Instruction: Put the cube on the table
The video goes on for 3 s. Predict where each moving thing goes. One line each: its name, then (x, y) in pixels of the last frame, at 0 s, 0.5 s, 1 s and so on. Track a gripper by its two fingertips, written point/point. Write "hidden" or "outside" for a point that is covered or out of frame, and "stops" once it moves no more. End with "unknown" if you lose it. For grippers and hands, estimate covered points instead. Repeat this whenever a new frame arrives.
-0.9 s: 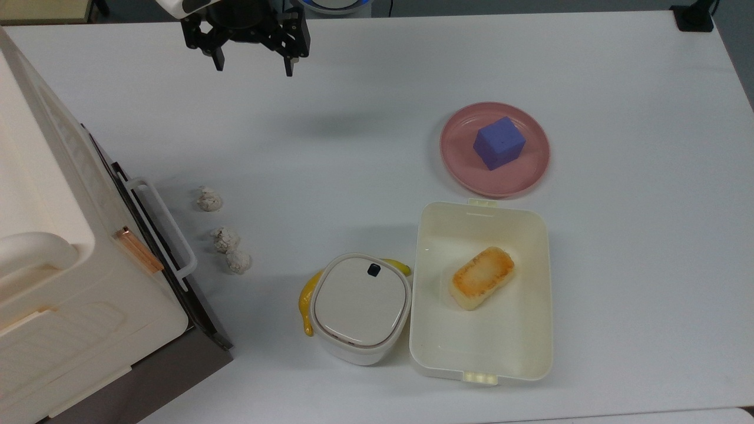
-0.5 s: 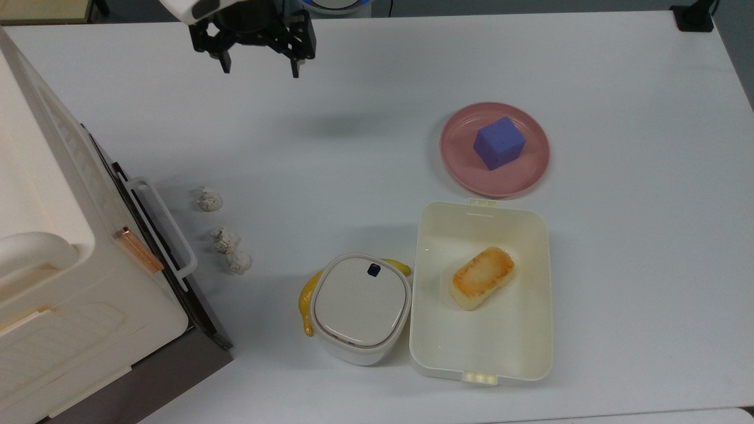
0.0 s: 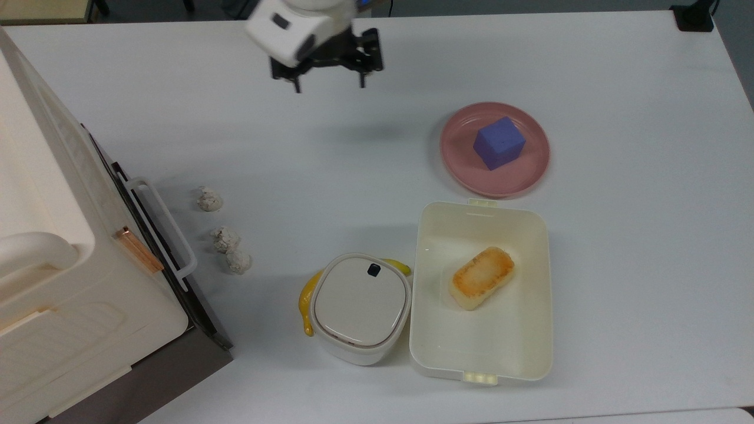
blue cube: (500, 143) (500, 143) (500, 145) (503, 148) (504, 152) (408, 151) (326, 171)
gripper: (303, 88)/(362, 84) (411, 115)/(461, 100) (468, 136)/(510, 118) (480, 153)/(519, 138) (484, 153)/(510, 146) (383, 149)/(415, 149) (301, 153)/(348, 159)

